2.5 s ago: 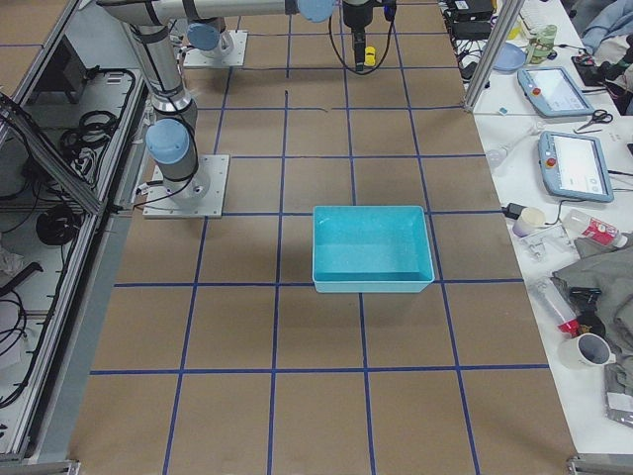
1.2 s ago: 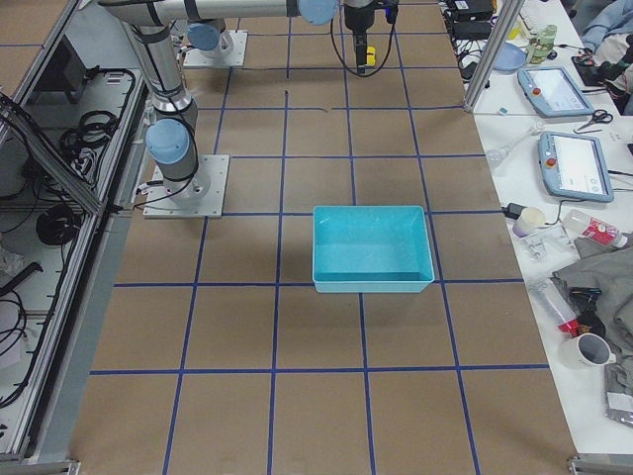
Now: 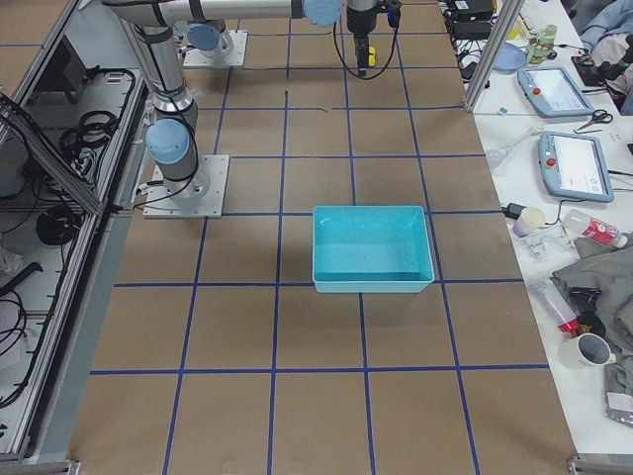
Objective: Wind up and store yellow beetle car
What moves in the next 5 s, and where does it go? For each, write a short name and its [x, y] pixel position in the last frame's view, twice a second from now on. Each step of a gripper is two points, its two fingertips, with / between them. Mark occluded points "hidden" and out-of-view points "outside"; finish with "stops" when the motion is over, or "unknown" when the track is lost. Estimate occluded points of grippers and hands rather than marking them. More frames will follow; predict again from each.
robot's left gripper: outside outside outside outside [353, 5]/[371, 12] [355, 31]/[376, 34] [353, 45]/[373, 48] [355, 54]/[374, 58] [358, 56]/[376, 59] [361, 52]/[379, 53] [364, 54]/[375, 55]

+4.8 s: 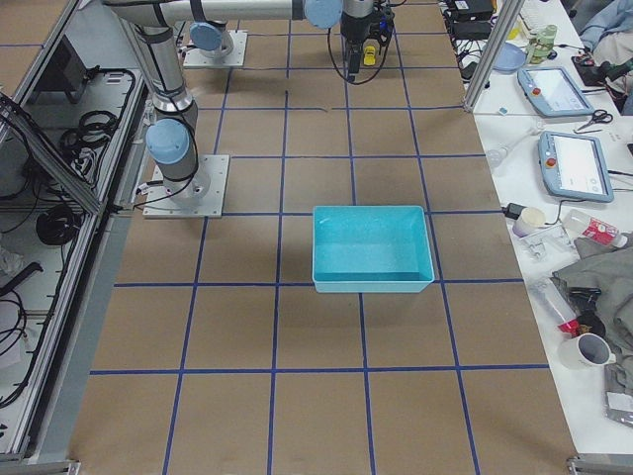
yellow toy beetle car: [370, 56] [372, 54] [372, 56] [370, 58] [369, 58] [368, 58] [366, 52] [365, 47] [364, 43] stops
robot's left gripper: [361, 52]/[378, 54] [366, 55]/[376, 55] [366, 59]/[376, 59] [364, 62]/[373, 62] [363, 62]/[373, 63] [361, 57]/[371, 58] [359, 51]/[369, 52] [358, 45]/[368, 46] [356, 41]/[365, 42] [354, 38]/[363, 39] [357, 35]/[368, 35]

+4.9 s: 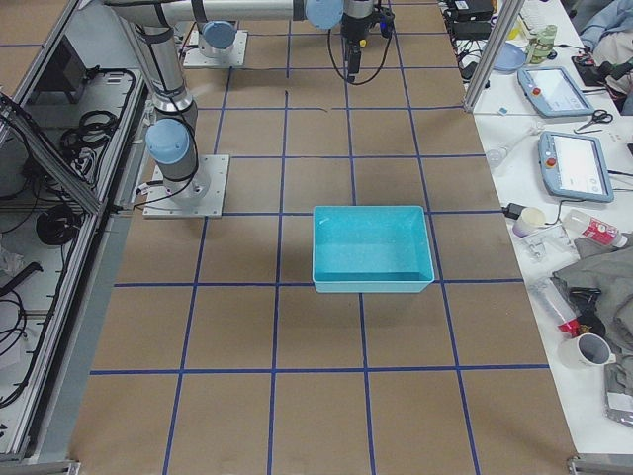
yellow toy beetle car: [362, 40] [364, 58] [366, 73] [368, 86] stops
robot's left gripper: [357, 35]/[367, 36] [358, 27]/[374, 28] [356, 18]/[373, 18] [353, 2]/[370, 6] outside outside outside outside outside stops
robot's right gripper: [348, 61]/[350, 80] [348, 61]/[350, 80] [348, 61]/[350, 80] [348, 61]/[350, 80] [349, 60]/[351, 79] [353, 56]/[355, 75] [357, 54]/[361, 73] [356, 55]/[364, 73] [365, 66]/[382, 81] [365, 72]/[390, 78] [357, 74]/[380, 72]

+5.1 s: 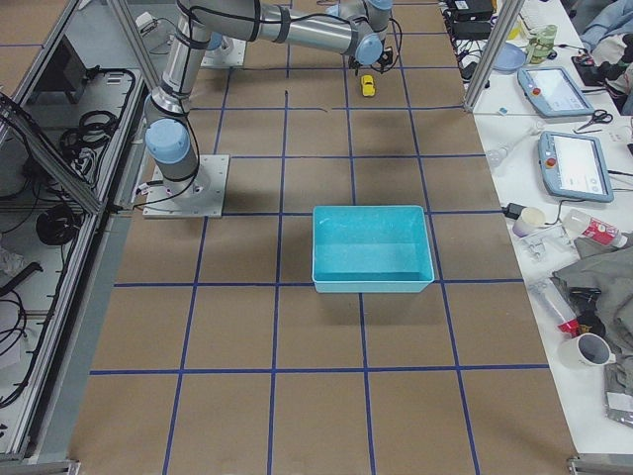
yellow toy beetle car: [368, 86] [368, 86] [368, 86] [368, 86] [371, 85] [377, 84] [383, 102] [391, 138] [398, 175] [379, 223] [361, 255]
robot's right gripper: [357, 74]/[379, 72] [359, 76]/[380, 73] [355, 81]/[376, 79] [356, 84]/[375, 82] [363, 84]/[373, 82] [372, 83]/[383, 81] [384, 104]/[396, 102] [392, 139]/[406, 138] [386, 194]/[401, 192] [357, 240]/[372, 239] [352, 249]/[372, 248]

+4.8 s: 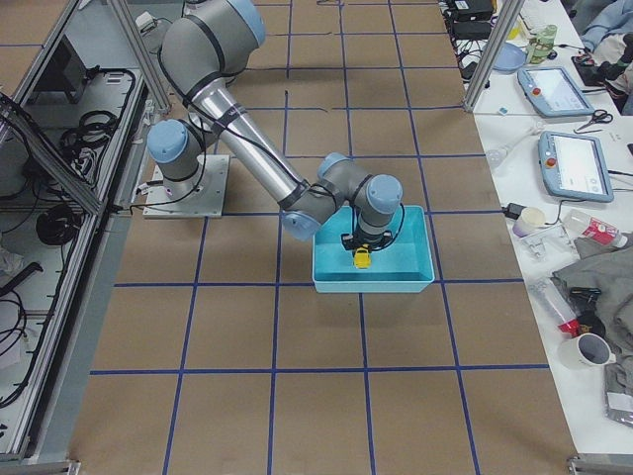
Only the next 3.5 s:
robot's right gripper: [354, 250]/[368, 249] [350, 230]/[380, 235] [357, 157]/[385, 168] [352, 112]/[375, 126] [345, 77]/[358, 95] [347, 67]/[352, 87] [346, 61]/[348, 80] [346, 62]/[348, 80]

